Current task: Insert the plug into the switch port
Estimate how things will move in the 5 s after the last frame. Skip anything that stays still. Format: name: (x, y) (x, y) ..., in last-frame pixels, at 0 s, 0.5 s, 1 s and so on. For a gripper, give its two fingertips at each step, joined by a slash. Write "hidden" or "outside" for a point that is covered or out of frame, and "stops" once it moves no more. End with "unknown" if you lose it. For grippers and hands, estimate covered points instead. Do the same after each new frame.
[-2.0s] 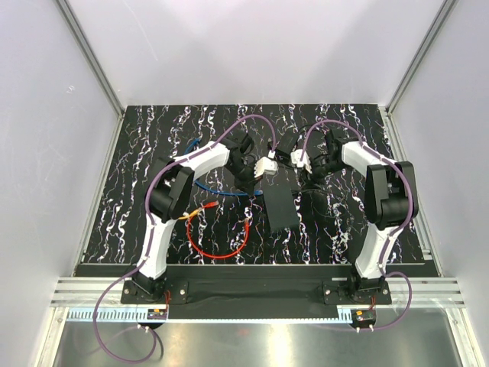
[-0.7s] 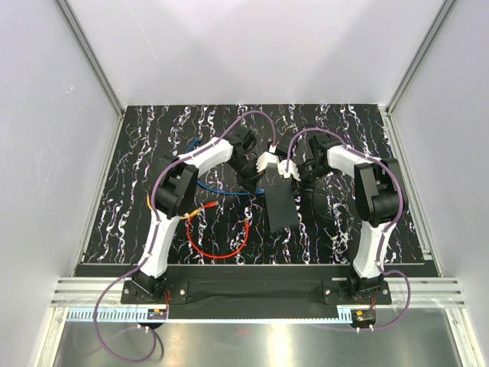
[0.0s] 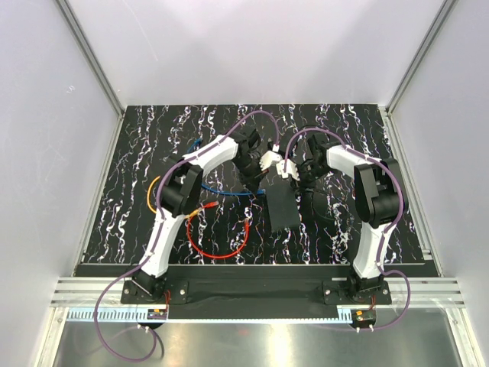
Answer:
robot's left gripper: (257, 193)/(257, 194) (259, 193)/(259, 193) (258, 192)/(258, 193) (258, 193)/(259, 194) (259, 193)/(259, 194) (258, 193)/(258, 194) (256, 192)/(256, 192) (257, 187)/(257, 187) (255, 192)/(255, 192) (253, 187)/(255, 190) (247, 189)/(249, 196)
robot's right gripper: (294, 194)/(293, 187) (296, 193)/(295, 185) (296, 193)/(294, 185) (296, 193)/(294, 185) (296, 193)/(294, 184) (295, 193)/(293, 184) (292, 195)/(290, 186) (291, 200)/(287, 189) (292, 197)/(289, 184) (287, 188)/(284, 174) (289, 175)/(293, 165)

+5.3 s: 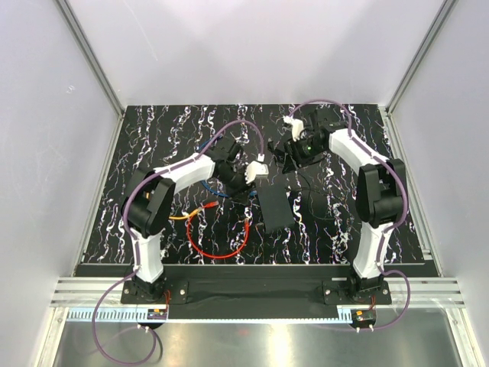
blue ethernet cable: (215, 175) (215, 175) (216, 174) (217, 176) (216, 181) (215, 184) (215, 184) (214, 185) (214, 181) (218, 177) (218, 177)
robot's left gripper: (246, 195)/(247, 203) (248, 189)/(249, 197) (245, 193)/(245, 198) (245, 199)/(245, 200) (243, 207)/(243, 208) (242, 210)/(243, 211) (242, 209)/(243, 210) (243, 208)/(244, 209) (246, 202)/(246, 203) (251, 182)/(254, 188) (225, 175)/(231, 183)
robot's right gripper: (284, 172)/(290, 169) (279, 181)/(287, 182) (278, 185)/(284, 185) (277, 189)/(281, 189) (273, 194)/(276, 194) (272, 195)/(275, 195) (272, 195)/(275, 195) (271, 195)/(274, 195) (275, 188)/(278, 188) (279, 184)/(286, 184) (279, 170)/(288, 169)

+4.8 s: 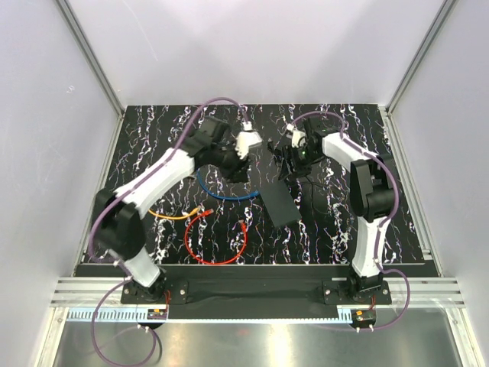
red ethernet cable: (212, 240) (212, 240) (212, 240) (213, 241) (213, 232) (208, 201) (206, 197) (206, 195) (203, 189) (202, 194) (203, 195)
yellow ethernet cable: (168, 197) (168, 197) (168, 197) (168, 197) (168, 195) (167, 188) stops
robot's left gripper: (243, 172)/(247, 180) (199, 177)/(207, 182) (184, 176)/(193, 177) (183, 178)/(192, 179) (184, 182)/(194, 185) (221, 190)/(229, 196) (227, 182)/(233, 185) (228, 182)/(234, 185) (232, 185)/(232, 185) (228, 195)/(228, 195) (233, 202)/(233, 202)
robot's right gripper: (280, 179)/(289, 179) (247, 196)/(254, 193) (240, 229)/(246, 226) (240, 229)/(244, 227) (240, 218)/(240, 218) (234, 177)/(234, 177) (234, 178)/(234, 178) (233, 178)/(233, 178) (233, 179)/(233, 179) (245, 179)/(250, 181) (241, 189)/(246, 191)

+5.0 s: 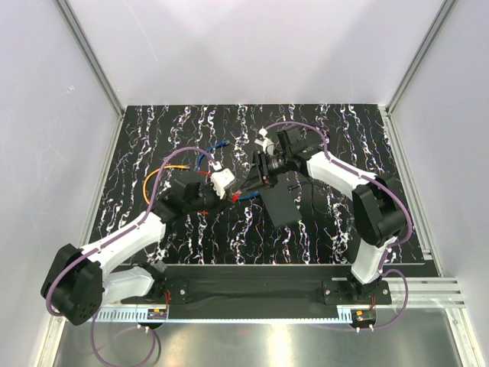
red ethernet cable: (202, 195) (203, 195) (204, 196) (205, 196) (205, 197) (205, 195) (215, 189) (231, 182) (235, 180) stops
robot's left gripper: (233, 202)/(233, 202) (234, 203)/(234, 203) (234, 204)/(234, 204) (235, 205)/(235, 206) (234, 204)/(236, 206) (235, 205)/(236, 206) (237, 210)/(238, 211) (250, 204)/(250, 205) stops
robot's right gripper: (242, 188)/(246, 190) (238, 194)/(241, 195) (240, 196)/(240, 196) (237, 196)/(239, 197) (239, 196)/(239, 196) (240, 197)/(240, 197) (273, 182)/(281, 185) (285, 185)/(293, 187) (285, 185)/(291, 186) stops

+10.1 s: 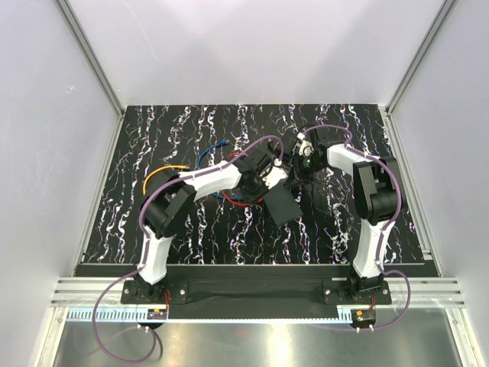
black network switch: (282, 202) (279, 209) (277, 211) stops
robot's left gripper: (255, 203)/(255, 204) (258, 204)/(260, 207) (253, 197)/(256, 203) (240, 210)/(242, 216) (249, 211)/(251, 217) (249, 209)/(251, 214) (249, 202)/(251, 207) (249, 207)/(250, 211) stops
robot's right gripper: (284, 187)/(286, 187) (280, 192)/(285, 193) (280, 188)/(287, 191) (289, 196)/(294, 199) (284, 200)/(289, 201) (284, 200)/(287, 202) (284, 201)/(287, 202) (284, 202)/(287, 203) (282, 202)/(284, 203) stops

